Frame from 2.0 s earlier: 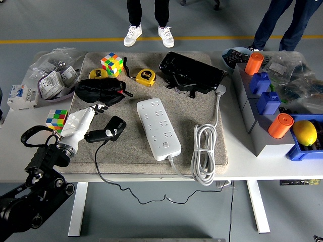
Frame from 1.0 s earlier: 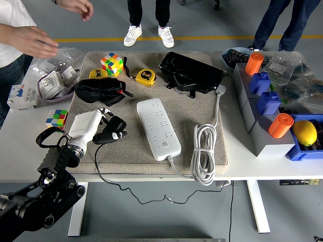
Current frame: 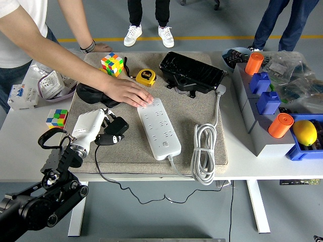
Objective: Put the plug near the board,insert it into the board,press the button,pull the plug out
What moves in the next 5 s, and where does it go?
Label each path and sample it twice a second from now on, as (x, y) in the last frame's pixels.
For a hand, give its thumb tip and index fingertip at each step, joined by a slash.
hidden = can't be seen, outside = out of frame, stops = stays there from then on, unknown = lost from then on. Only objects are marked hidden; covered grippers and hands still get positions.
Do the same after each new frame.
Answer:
black power adapter: (117, 128) (120, 126) (138, 122) (149, 122) (150, 122) (145, 123) (142, 124) stops
left robot hand: (124, 136)/(116, 118) (127, 134)/(119, 117) (145, 131)/(137, 112) (155, 132)/(150, 112) (154, 132)/(151, 112) (149, 133)/(147, 113) (146, 135)/(144, 114) (145, 135)/(143, 115) (144, 135)/(143, 115) (146, 136)/(146, 113) (152, 132)/(150, 104)

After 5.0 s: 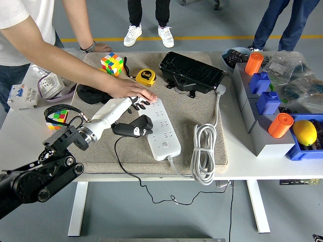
left robot hand: (152, 132)/(150, 104) (153, 134)/(146, 104) (150, 146)/(141, 116) (152, 148)/(143, 119) (156, 147)/(149, 118) (160, 145)/(155, 117) (161, 144)/(156, 116) (158, 147)/(152, 119) (161, 146)/(156, 120) (163, 146)/(158, 119) (173, 145)/(169, 117)

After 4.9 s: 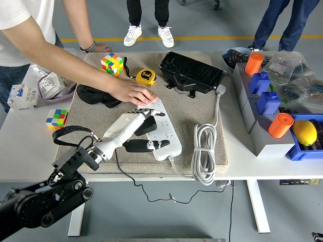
left robot hand: (170, 142)/(165, 115) (187, 155)/(183, 128) (162, 169)/(172, 145) (157, 170)/(169, 146) (157, 171)/(170, 147) (163, 165)/(173, 139) (175, 140)/(179, 114) (172, 120)/(169, 111) (163, 114)/(160, 101) (161, 111)/(158, 97) (162, 111)/(160, 98)

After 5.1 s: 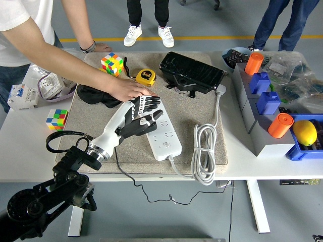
left robot hand: (163, 111)/(160, 98) (178, 134)/(177, 112) (170, 160)/(179, 132) (163, 167)/(173, 142) (159, 169)/(170, 145) (158, 170)/(169, 146) (165, 164)/(175, 140) (173, 138)/(175, 119) (165, 112)/(162, 98) (160, 109)/(153, 90) (161, 125)/(154, 97)

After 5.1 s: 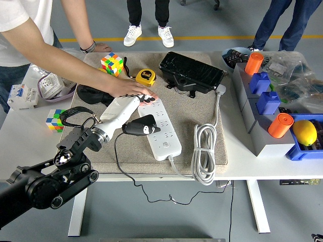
black power adapter: (144, 125) (144, 125) (144, 125) (143, 124) (140, 117) (122, 111) (107, 116) (107, 121) stops
left robot hand: (160, 130)/(155, 99) (154, 133)/(149, 108) (153, 132)/(148, 112) (153, 132)/(147, 114) (151, 124)/(144, 107) (133, 117)/(124, 101) (119, 121)/(110, 105) (119, 126)/(111, 110) (120, 115)/(106, 93) (99, 87)/(86, 70) (82, 72)/(70, 63)
human hand on the left: (143, 87)/(158, 97) (143, 87)/(158, 97) (143, 87)/(158, 97) (143, 87)/(157, 98) (142, 88)/(157, 98) (119, 65)/(132, 74) (71, 26)/(81, 33) (32, 17)/(41, 22) outside outside outside

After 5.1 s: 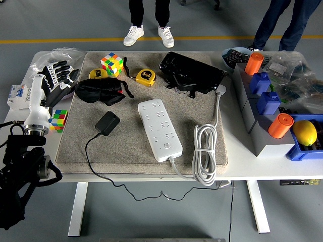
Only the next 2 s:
left robot hand: (79, 70)/(67, 62) (76, 74)/(67, 66) (76, 75)/(68, 68) stops

